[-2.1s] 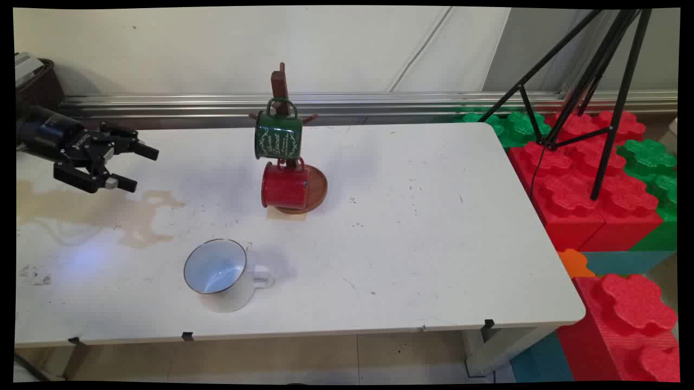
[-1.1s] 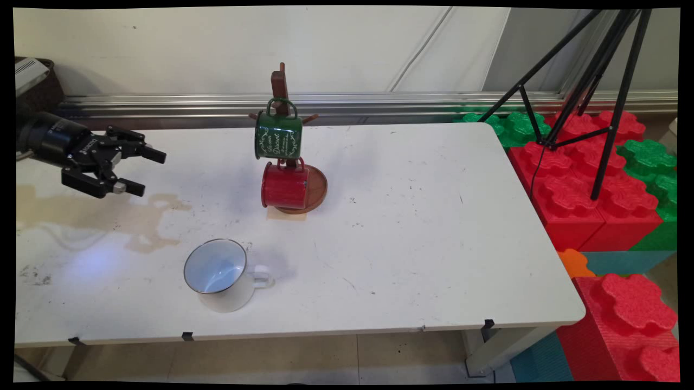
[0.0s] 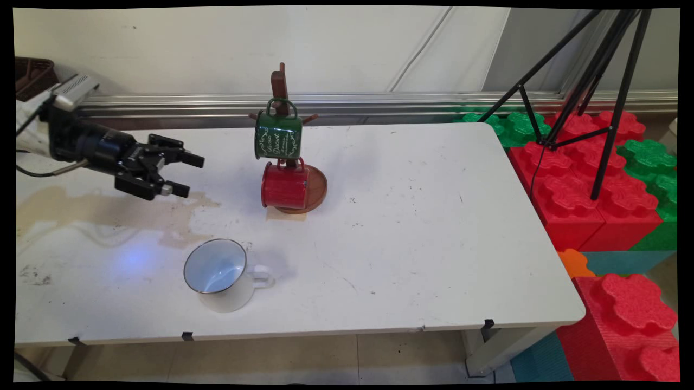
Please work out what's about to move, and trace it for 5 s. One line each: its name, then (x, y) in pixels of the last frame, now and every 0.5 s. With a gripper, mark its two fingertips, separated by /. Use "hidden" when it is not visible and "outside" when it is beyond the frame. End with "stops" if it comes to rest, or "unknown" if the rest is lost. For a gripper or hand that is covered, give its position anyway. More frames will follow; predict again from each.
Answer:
robot gripper: (203, 163)/(188, 192) (219, 168)/(206, 197) (232, 177)/(221, 206) (243, 183)/(234, 210) (255, 185)/(247, 211) (267, 185)/(260, 211) (278, 185)/(273, 210) (284, 195)/(282, 204) (285, 195)/(284, 200) (282, 194)/(280, 199) (275, 200)/(273, 206)

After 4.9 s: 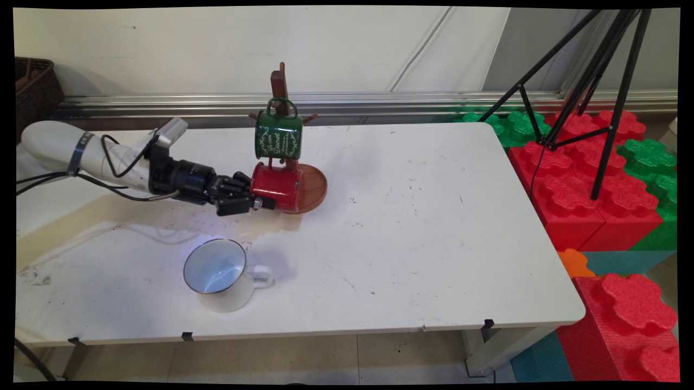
red mug: (276, 185) (267, 192) (250, 196) (223, 195) (195, 196) (166, 197) (142, 199) (126, 203) (122, 208) stops
robot gripper: (276, 199)/(274, 205) (265, 207)/(263, 213) (247, 210)/(244, 215) (220, 210)/(218, 216) (190, 212)/(188, 217) (159, 213)/(157, 219) (134, 216)/(131, 221) (118, 220)/(115, 226) (113, 225)/(110, 231) stops

